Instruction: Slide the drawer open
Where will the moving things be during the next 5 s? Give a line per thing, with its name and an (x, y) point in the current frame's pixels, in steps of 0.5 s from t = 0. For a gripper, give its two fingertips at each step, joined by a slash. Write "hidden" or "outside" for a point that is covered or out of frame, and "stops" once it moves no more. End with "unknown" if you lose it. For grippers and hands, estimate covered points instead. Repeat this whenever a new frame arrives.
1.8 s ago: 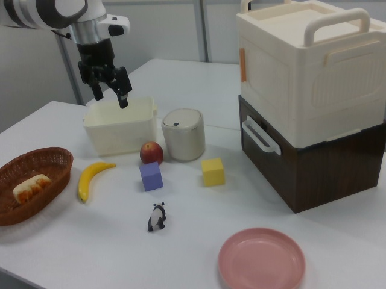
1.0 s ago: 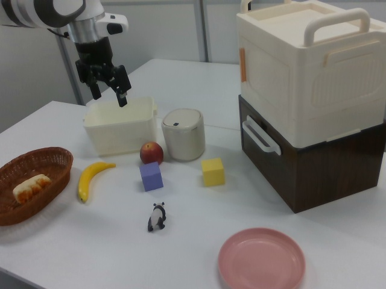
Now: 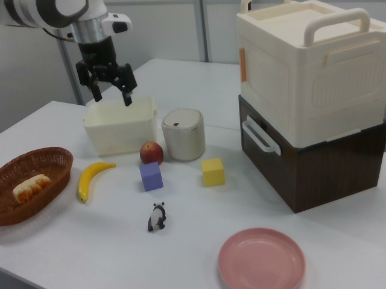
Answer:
gripper: (128, 105)/(101, 102) (166, 104)/(134, 111) (215, 125)/(185, 135) (246, 130)/(218, 142) (255, 133)/(227, 146) (261, 134)/(233, 146) (265, 139)/(237, 152) (266, 142)/(239, 155) (264, 146)/(237, 159) (260, 148)/(234, 161) (257, 148)/(231, 161)

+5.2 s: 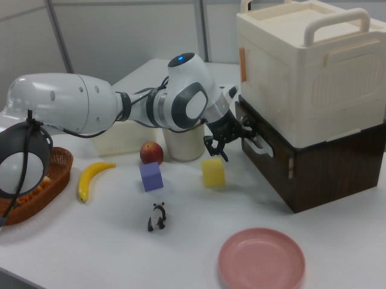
wooden drawer with white handle: (282, 134) (280, 135) (277, 136) (275, 137) (273, 137) (271, 138) (267, 139) (263, 140) (262, 141) (260, 141) (257, 142)
gripper: (255, 147)/(229, 160) (249, 145)/(223, 158) (245, 145)/(224, 156) (242, 146)/(224, 155) (241, 147)/(226, 154) (235, 148)/(221, 155) (229, 149)/(214, 155) (229, 149)/(214, 156) (229, 149)/(214, 156) (225, 150)/(210, 157) (220, 151)/(205, 157)

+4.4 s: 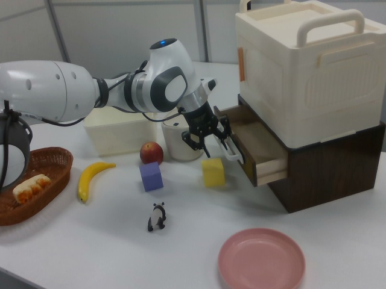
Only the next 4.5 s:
wooden drawer with white handle: (261, 141) (258, 142) (255, 143) stops
gripper: (226, 150)/(211, 156) (221, 151)/(206, 157) (217, 151)/(202, 157) (216, 151)/(200, 158) (217, 140)/(189, 151) (213, 127)/(185, 138) (183, 114)/(152, 120) (158, 118)/(130, 117) (153, 118)/(126, 116) (147, 114)/(122, 110)

